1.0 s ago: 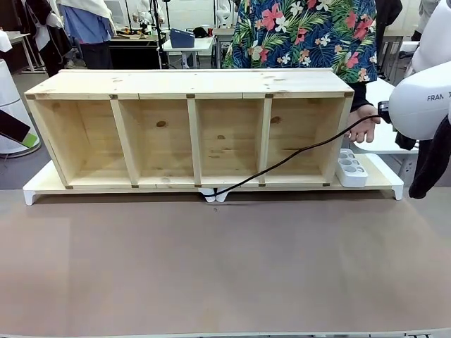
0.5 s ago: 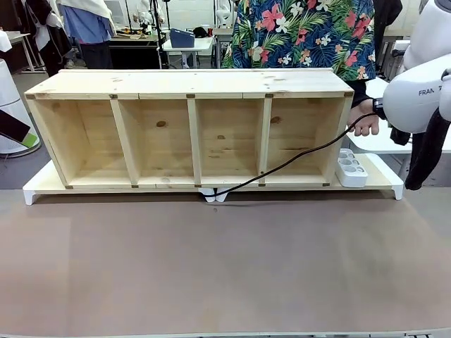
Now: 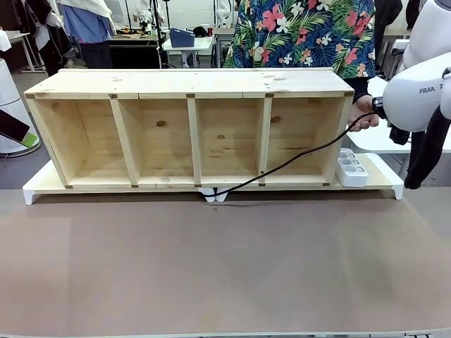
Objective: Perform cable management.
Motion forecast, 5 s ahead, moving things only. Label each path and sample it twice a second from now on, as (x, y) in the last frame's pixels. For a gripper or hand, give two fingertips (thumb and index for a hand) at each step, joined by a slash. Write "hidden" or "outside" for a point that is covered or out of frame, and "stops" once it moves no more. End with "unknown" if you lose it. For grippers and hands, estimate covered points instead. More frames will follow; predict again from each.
black power cable: (292, 160) (292, 160) (292, 156) (298, 157) (303, 161) (305, 167) (306, 167) (314, 195) (323, 187) (328, 211) (316, 211)
human hand: (377, 113)/(373, 125) (372, 113)/(373, 128) (371, 110)/(376, 121) (381, 117)/(388, 129) (387, 120)/(392, 132) (390, 119)/(386, 131) (400, 124)/(393, 132) (421, 127)/(422, 135) (449, 127)/(450, 138) outside outside
robot's right gripper: (397, 125)/(390, 125) (397, 125)/(390, 125) (401, 126)/(386, 126) (410, 119)/(376, 120) (413, 117)/(373, 118) stops

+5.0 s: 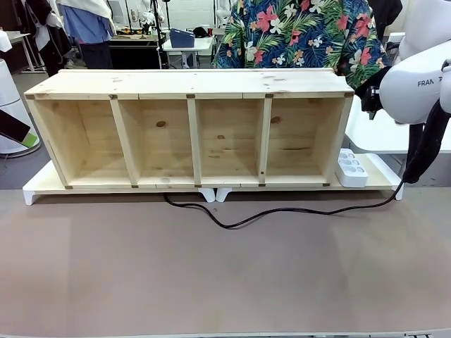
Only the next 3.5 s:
human hand: outside (361, 123)/(362, 132) (355, 137)/(361, 143) (350, 148)/(361, 153) (348, 151)/(359, 155) (345, 148)/(357, 150) (345, 151)/(359, 152) outside

